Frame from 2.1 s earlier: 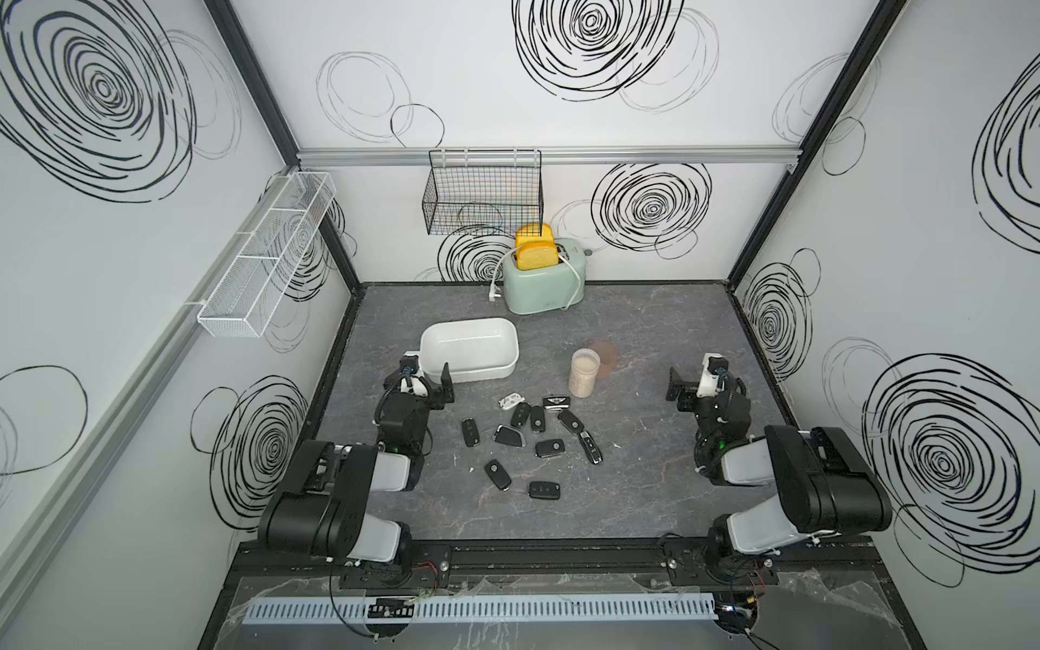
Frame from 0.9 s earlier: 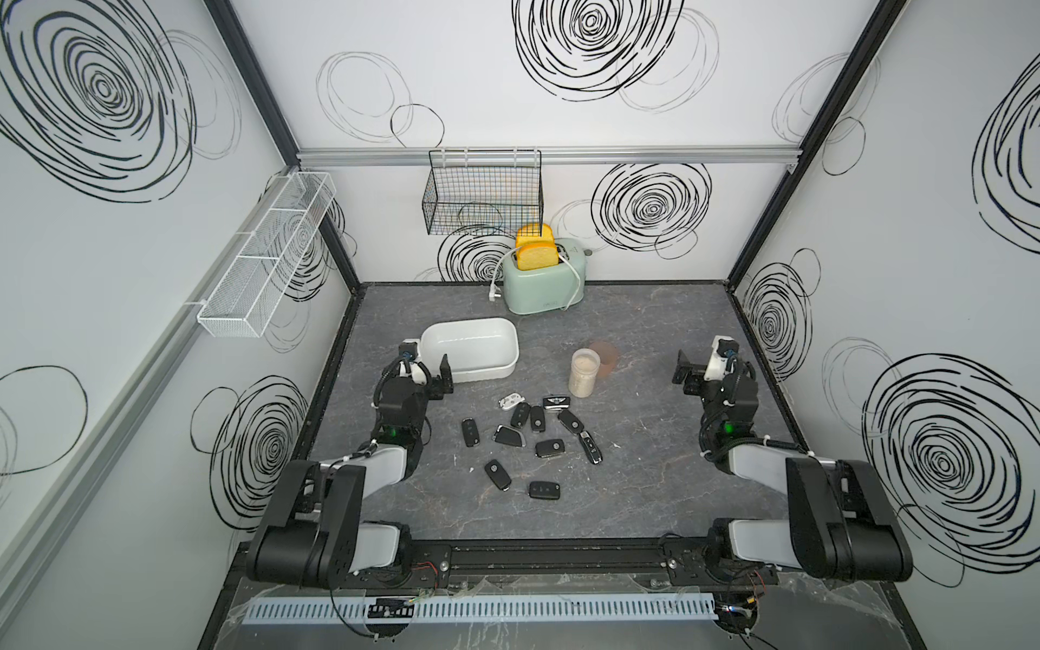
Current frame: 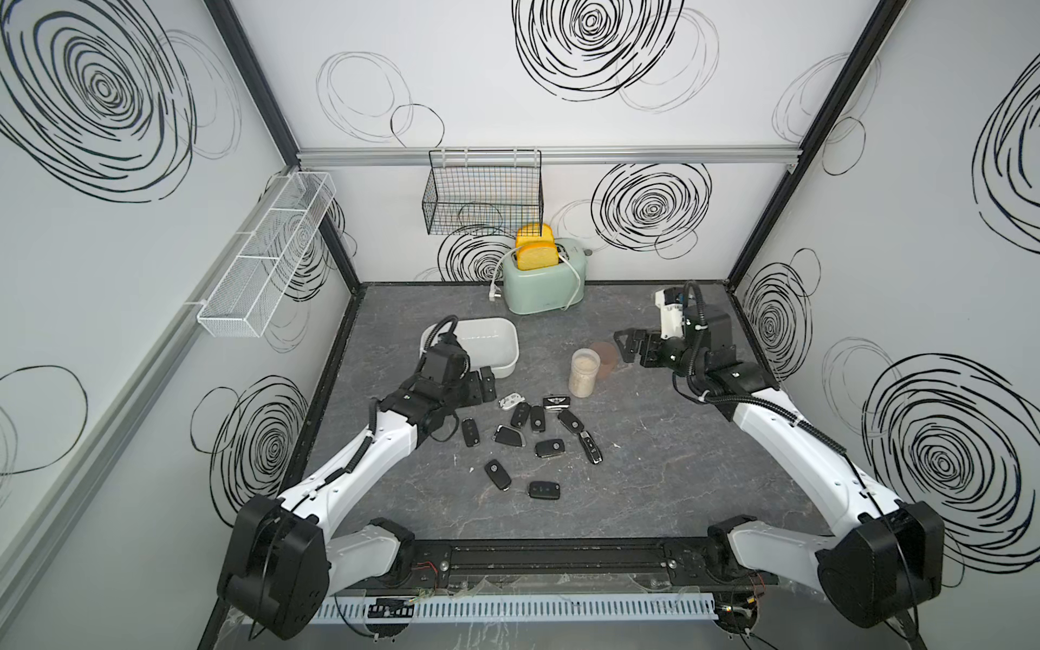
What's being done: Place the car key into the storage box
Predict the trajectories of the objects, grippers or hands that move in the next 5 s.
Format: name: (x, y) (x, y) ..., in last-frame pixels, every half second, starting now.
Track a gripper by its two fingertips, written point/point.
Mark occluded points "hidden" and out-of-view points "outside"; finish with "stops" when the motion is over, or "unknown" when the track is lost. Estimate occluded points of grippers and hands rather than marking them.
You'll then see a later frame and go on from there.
black rectangular car key: (470, 432) hidden hidden hidden hidden hidden hidden (452, 355) (452, 359) (452, 359) hidden
left gripper: (474, 377)/(491, 370) (483, 435)/(502, 418) (470, 440)/(491, 432) (467, 438)/(484, 432) (465, 433)/(481, 428) (459, 409)/(475, 404) (452, 380)/(467, 376) (447, 358)/(461, 354) (446, 363)/(462, 358) (450, 366)/(472, 359) (481, 374)/(501, 361)
right gripper: (616, 335)/(629, 357) (575, 406)/(591, 426) (580, 416)/(596, 437) (580, 417)/(596, 438) (580, 418)/(596, 439) (576, 413)/(591, 434) (570, 407)/(584, 429) (564, 403)/(578, 424) (561, 403)/(575, 424) (563, 405)/(578, 426) (577, 413)/(591, 434)

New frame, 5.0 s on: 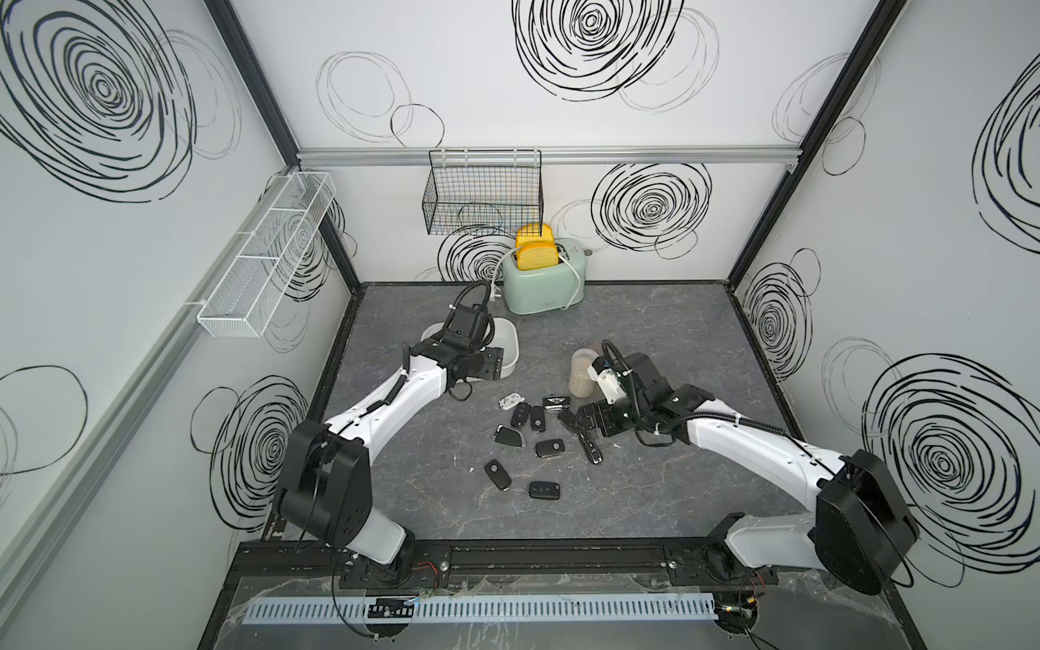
silver car key: (510, 401) hidden (510, 401) hidden hidden hidden hidden hidden hidden hidden (466, 356)
left gripper: (481, 374)/(501, 361) (501, 409)/(523, 395) (505, 418)/(526, 408) (509, 415)/(528, 404) (510, 413)/(527, 403) (509, 410)/(525, 400) (499, 401)/(514, 390) (473, 374)/(486, 365) (464, 352)/(477, 346) (464, 354)/(479, 349) (462, 359)/(480, 354)

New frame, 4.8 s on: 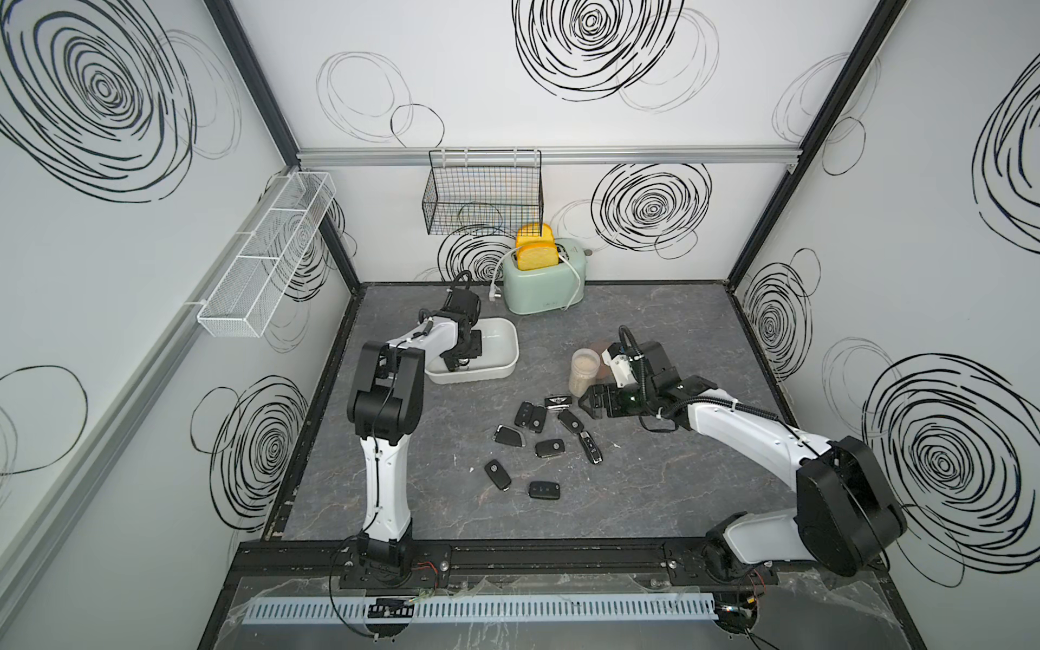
white storage box: (470, 349) (470, 349) (470, 349) (470, 349) (472, 349) (492, 351) (512, 364) stops
black rectangular car key: (452, 359) (452, 359) (452, 359) (452, 359) (453, 359) (471, 359) (489, 372) stops
silver car key: (466, 356) (466, 356) (466, 356) (466, 356) (469, 356) (486, 356) (504, 369) stops
left gripper: (463, 359)/(478, 354) (461, 359)/(484, 353) (420, 350)/(440, 342) (415, 354)/(433, 346) (422, 360)/(438, 353) (445, 361)/(458, 354) (465, 379)/(478, 372) (469, 369)/(479, 349) (480, 399)/(483, 373) (483, 422)/(483, 395) (477, 423)/(478, 396)
right gripper: (580, 398)/(593, 418) (580, 395)/(593, 414) (575, 391)/(589, 410) (572, 391)/(588, 409) (572, 392)/(588, 409) (575, 393)/(591, 411) (580, 413)/(596, 432) (580, 435)/(598, 452) (581, 446)/(598, 458) (582, 448)/(597, 452) (572, 433)/(586, 431)

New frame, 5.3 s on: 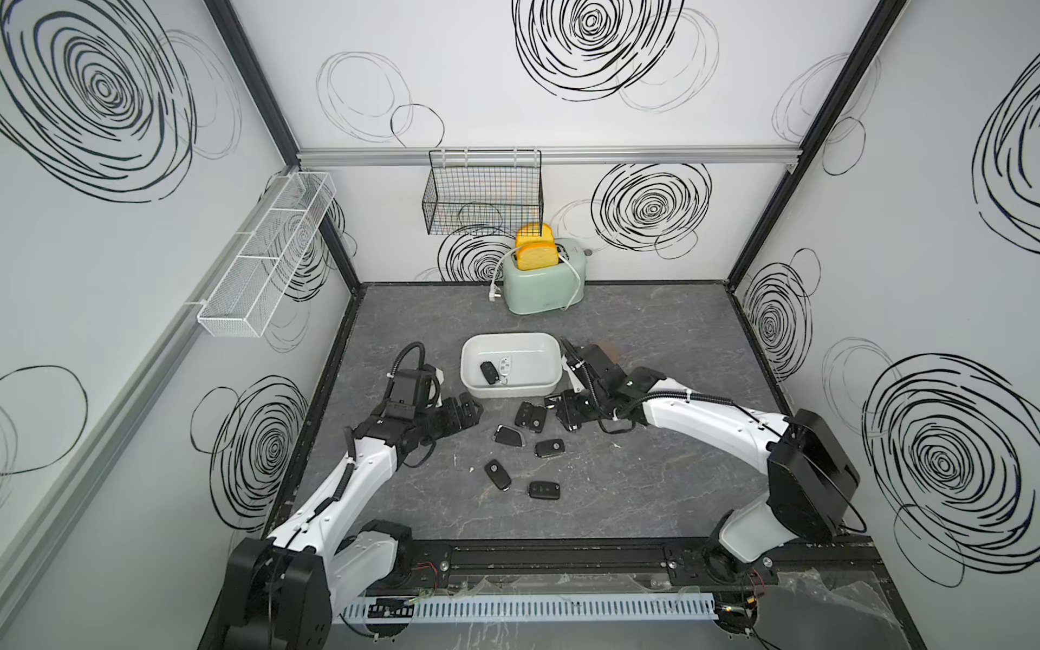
slim black car key with silver buttons: (567, 413) (536, 372) (533, 362) stops
left gripper: (473, 424)/(474, 396) (471, 426)/(471, 398) (467, 428)/(465, 399) (463, 429)/(462, 400) (461, 429)/(461, 400) (467, 430)/(465, 402) (484, 425)/(481, 397) stops
right gripper: (561, 416)/(575, 411) (530, 374)/(544, 370) (526, 363)/(541, 360) (524, 362)/(541, 359) (520, 356)/(540, 352) (527, 369)/(546, 374) (548, 407)/(566, 421) (557, 423)/(577, 437) (558, 421)/(577, 429) stops

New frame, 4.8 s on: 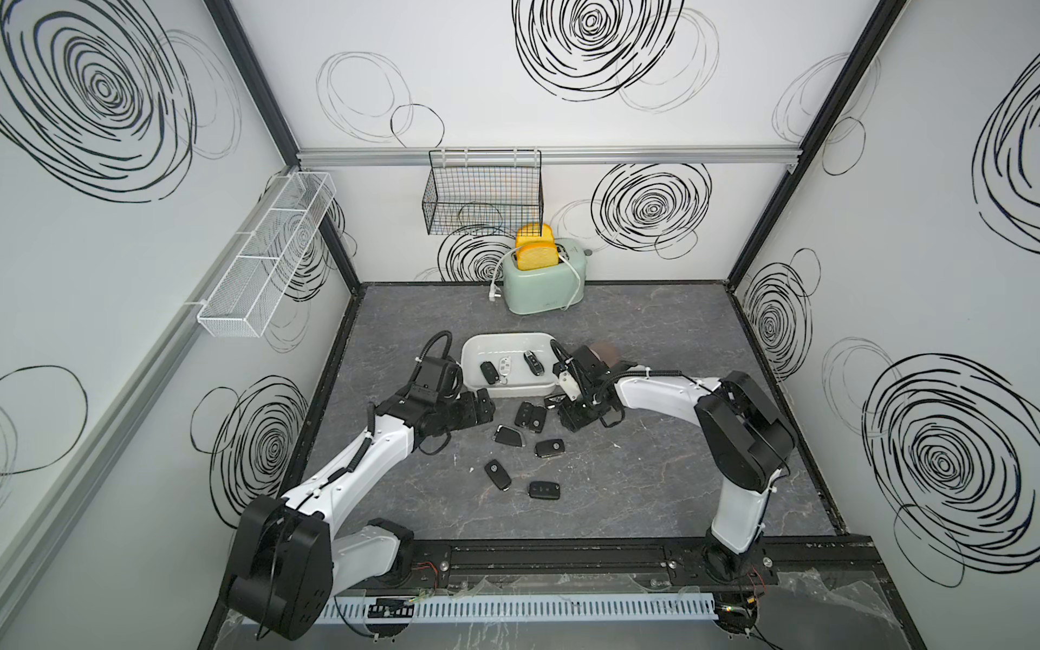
black car key with logo: (569, 419) (569, 418) (559, 397) (539, 370) (526, 360) stops
left gripper: (489, 419)/(486, 392) (488, 424)/(486, 395) (479, 418)/(477, 390) (470, 414)/(467, 385) (466, 413)/(463, 383) (465, 411)/(462, 382) (466, 413)/(463, 383) (480, 419)/(478, 390) (505, 434)/(495, 404) (512, 457)/(515, 429) (505, 477)/(518, 448)
right gripper: (561, 419)/(577, 422) (561, 418)/(577, 421) (552, 397)/(568, 400) (532, 370)/(547, 373) (518, 361)/(534, 361) (518, 365)/(535, 362) (514, 361)/(536, 358) (518, 341)/(538, 344) (537, 380)/(553, 398) (561, 416)/(576, 439) (575, 430)/(591, 452)

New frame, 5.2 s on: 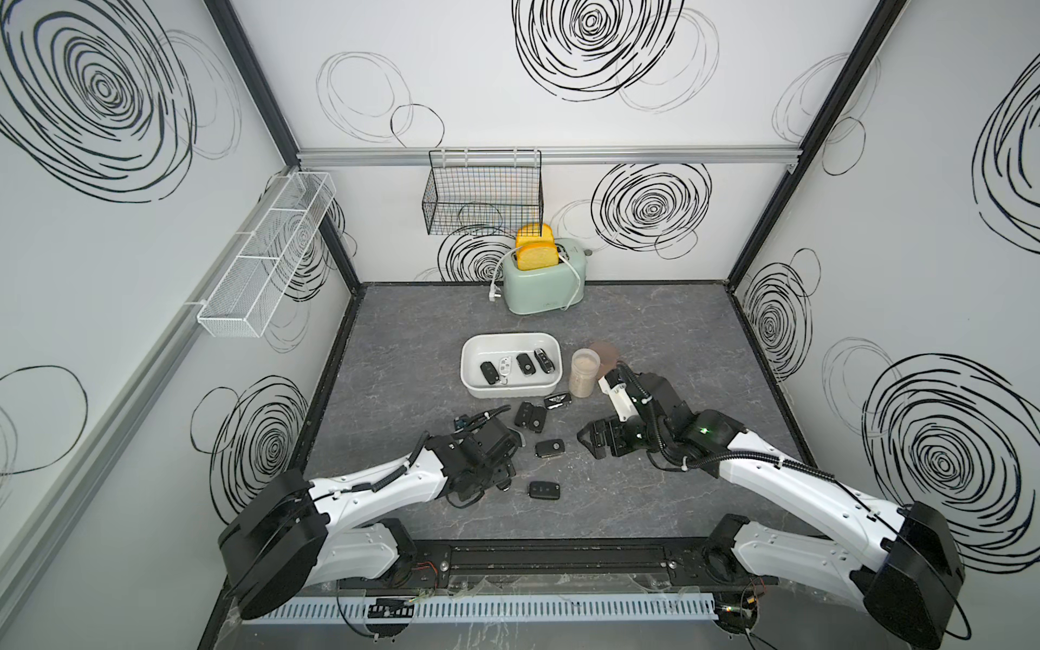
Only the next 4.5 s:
black oval car key: (497, 474) hidden hidden hidden hidden hidden hidden hidden (491, 369) (490, 372)
left gripper: (504, 484)/(517, 455) (503, 485)/(518, 466) (507, 483)/(522, 470) (504, 470)/(518, 458) (495, 439)/(509, 428) (489, 394)/(505, 384) (491, 374)/(509, 364) stops
right gripper: (579, 434)/(596, 457) (581, 436)/(599, 461) (583, 440)/(601, 465) (583, 438)/(602, 463) (579, 431)/(598, 454) (565, 415)/(586, 435) (556, 403)/(577, 423) (560, 405)/(580, 424) (575, 418)/(593, 437) (577, 423)/(596, 445)

